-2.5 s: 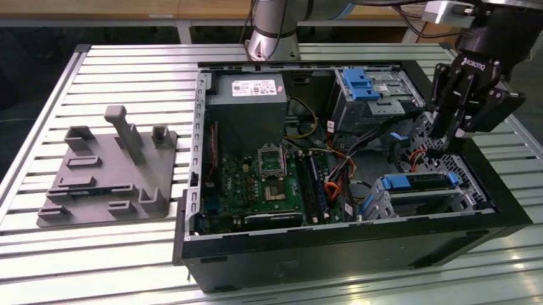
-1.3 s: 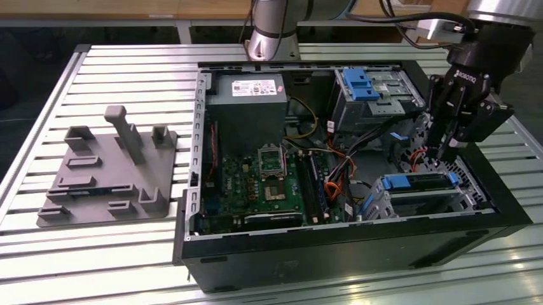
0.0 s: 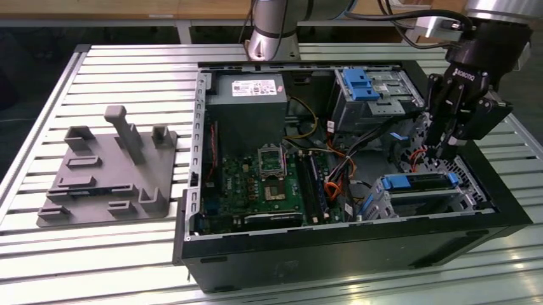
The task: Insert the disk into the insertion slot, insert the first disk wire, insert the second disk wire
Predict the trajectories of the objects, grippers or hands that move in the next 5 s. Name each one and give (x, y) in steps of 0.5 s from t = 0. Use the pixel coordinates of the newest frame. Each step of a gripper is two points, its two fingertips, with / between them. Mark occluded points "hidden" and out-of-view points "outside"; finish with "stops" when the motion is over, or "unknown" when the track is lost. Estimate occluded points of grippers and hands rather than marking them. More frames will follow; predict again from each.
gripper: (429, 147)/(443, 159) (430, 148)/(442, 159) (431, 150)/(439, 157) (431, 150)/(439, 157) (432, 152)/(437, 156) (434, 154)/(436, 156) (434, 154)/(436, 156) (435, 156)/(438, 158) (435, 155)/(438, 157) (431, 153)/(433, 155) (430, 152)/(432, 154)

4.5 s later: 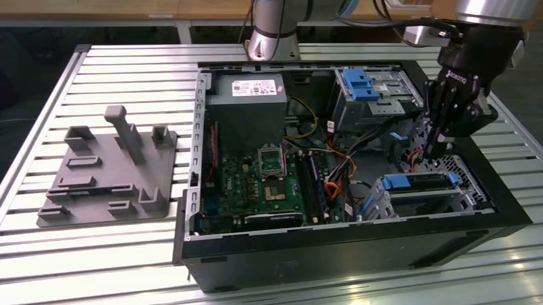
gripper: (431, 153)/(433, 155) (430, 152)/(432, 154) (430, 150)/(432, 153) (431, 153)/(433, 156) (431, 153)/(433, 156) (428, 150)/(430, 153) (427, 150)/(429, 153) (428, 150)/(430, 153) (425, 150)/(428, 153) stops

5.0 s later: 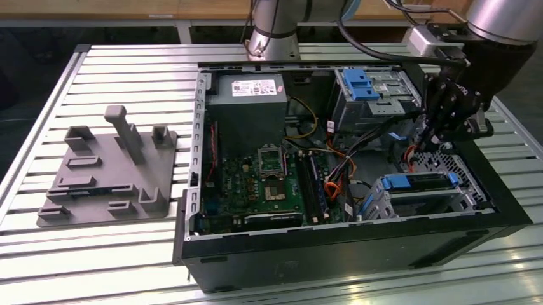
gripper: (423, 147)/(425, 150) (427, 150)/(429, 153) (430, 146)/(432, 150) (426, 142)/(428, 145) (426, 142)/(428, 146) (426, 142)/(428, 146) (428, 145)/(430, 149) (431, 150)/(433, 154) stops

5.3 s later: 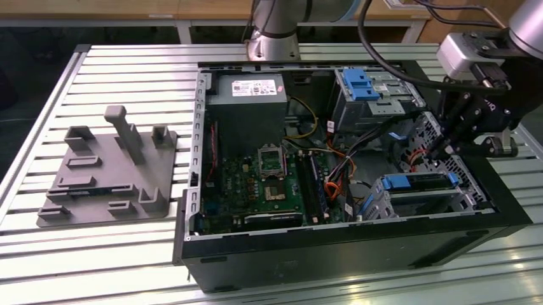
gripper: (434, 153)/(436, 157) (436, 157)/(438, 161) (437, 159)/(439, 163) (437, 160)/(439, 164) (438, 160)/(439, 164) (438, 161)/(440, 165) stops

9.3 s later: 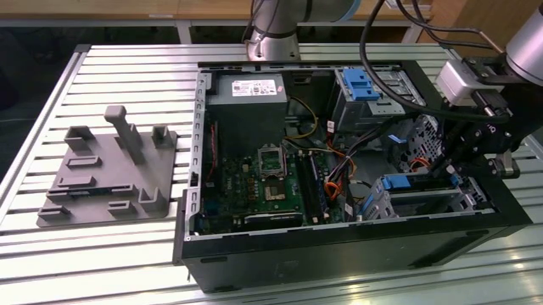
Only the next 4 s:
gripper: (436, 173)/(438, 176) (436, 173)/(438, 177) (435, 173)/(437, 177) (434, 174)/(437, 178) (434, 175)/(436, 179) (433, 173)/(437, 181) (435, 164)/(444, 179) (442, 155)/(451, 170) (444, 150)/(454, 166)

